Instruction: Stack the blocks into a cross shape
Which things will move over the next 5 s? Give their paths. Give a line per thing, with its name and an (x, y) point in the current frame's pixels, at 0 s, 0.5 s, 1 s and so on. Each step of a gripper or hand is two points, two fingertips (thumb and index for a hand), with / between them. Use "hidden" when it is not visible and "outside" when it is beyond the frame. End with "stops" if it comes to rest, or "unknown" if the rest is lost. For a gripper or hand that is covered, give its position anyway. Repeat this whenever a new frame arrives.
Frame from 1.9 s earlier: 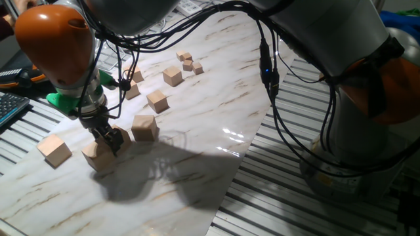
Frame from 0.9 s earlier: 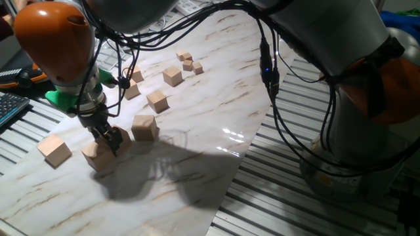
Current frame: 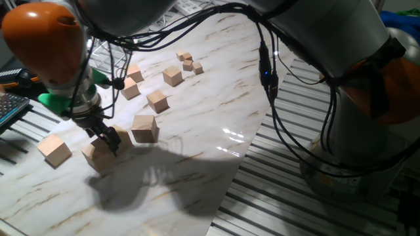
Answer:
large wooden cube: (54, 151) (54, 151) hidden hidden hidden hidden hidden (54, 151) (55, 151) (61, 167) (63, 170)
large wooden cube: (98, 155) (98, 155) (99, 155) (99, 155) (100, 155) (100, 155) (99, 154) (61, 177) (44, 183) stops
human hand: outside (67, 147)/(71, 155) (72, 148)/(77, 154) (77, 149)/(84, 153) (80, 149)/(88, 152) (84, 147)/(94, 153) (85, 146)/(95, 153) (47, 164)/(57, 175) (48, 144)/(58, 153) (53, 154)/(62, 164) (49, 160)/(57, 174)

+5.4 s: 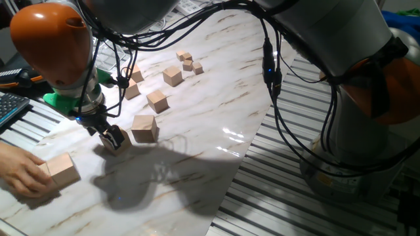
large wooden cube: (64, 170) (64, 170) (64, 170) (81, 160) (85, 159) stops
large wooden cube: (43, 182) (43, 181) (43, 181) (60, 172) (64, 170) stops
large wooden cube: (115, 140) (115, 140) (115, 140) (115, 140) (115, 140) (116, 141) (117, 141) (117, 140) (117, 139) (116, 136) (110, 126)
human hand: (45, 162)/(51, 180) (45, 162)/(54, 178) (45, 161)/(54, 178) (62, 153)/(73, 167) (64, 141)/(73, 134) (96, 126)/(101, 133) (115, 119)/(112, 135) (119, 121)/(112, 137) (118, 120)/(118, 134) (112, 121)/(119, 133) (87, 136)/(92, 149)

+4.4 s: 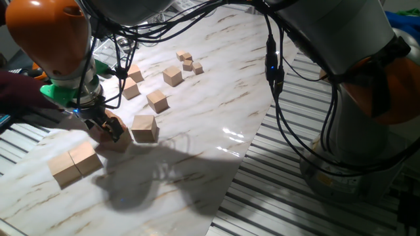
large wooden cube: (85, 159) (85, 159) (85, 159) (85, 159) (83, 155) (78, 148) (78, 144) (83, 146) stops
large wooden cube: (64, 170) (64, 170) (64, 170) (64, 170) (64, 170) (64, 170) (63, 170) (62, 170) (59, 169) (62, 163) (68, 158)
large wooden cube: (117, 138) (111, 128) (105, 119) (102, 113) stops
human hand: (117, 118)/(124, 130) (92, 133)/(97, 146) (67, 149)/(70, 163) (63, 151)/(70, 164) (73, 141)/(83, 152) (70, 136)/(77, 144) (65, 140)/(74, 148) (56, 152)/(71, 163) (54, 147)/(69, 157) (63, 147)/(75, 155) (66, 140)/(80, 152)
gripper: (91, 125)/(114, 137) (91, 125)/(114, 137) (92, 127)/(114, 140) (91, 128)/(114, 141) (91, 128)/(114, 141) (92, 130)/(115, 142) (92, 131)/(115, 144) (93, 132)/(116, 145) (93, 132)/(116, 145) stops

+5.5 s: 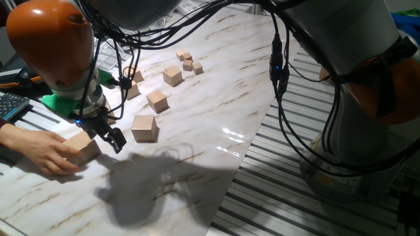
large wooden cube: (84, 147) (84, 147) (93, 148) (100, 148) (102, 148) (104, 147) (107, 146) stops
large wooden cube: (68, 158) (68, 158) (75, 160) (82, 160) (85, 159) (88, 158) stops
human hand: (66, 140)/(81, 153) (57, 144)/(72, 150) (62, 146)/(81, 146) (71, 145)/(85, 151) (74, 144)/(81, 157) (80, 143)/(85, 154) (86, 141)/(89, 152) (86, 141)/(89, 152) (86, 141)/(86, 154) (52, 103)/(51, 116) outside
gripper: (93, 134)/(117, 148) (93, 134)/(117, 148) (94, 135)/(117, 149) (94, 135)/(117, 149) (94, 135)/(117, 149) (93, 135)/(117, 149) (93, 135)/(117, 149) (93, 135)/(117, 149) (94, 135)/(117, 149) (92, 133)/(115, 147) (88, 130)/(107, 146)

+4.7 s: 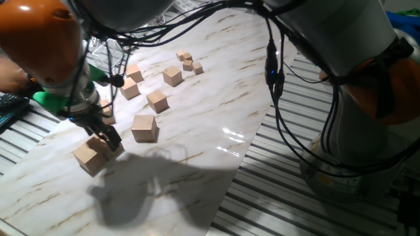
gripper: (92, 131)/(114, 145) (83, 131)/(101, 147) (80, 129)/(98, 144) (78, 130)/(98, 144) (79, 132)/(99, 146) (81, 132)/(99, 147) (84, 132)/(102, 147) (84, 134)/(103, 148) (86, 136)/(105, 150) stops

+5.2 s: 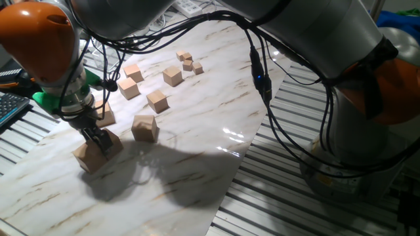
large wooden cube: (107, 145) (107, 145) (107, 145) (107, 144) (106, 140) (105, 127) (110, 118) (119, 110) (126, 107) (132, 106) (136, 106)
large wooden cube: (90, 157) (90, 157) (90, 157) (90, 156) (89, 152) (89, 139) (94, 130) (103, 123) (111, 119) (117, 118) (123, 117)
gripper: (89, 138)/(105, 150) (91, 141)/(105, 151) (92, 141)/(104, 151) (90, 140)/(103, 149) (90, 137)/(104, 145) (87, 124)/(104, 130) (91, 113)/(108, 118) (101, 108)/(117, 113) (111, 104)/(127, 109) (118, 103)/(133, 108) (121, 103)/(137, 109)

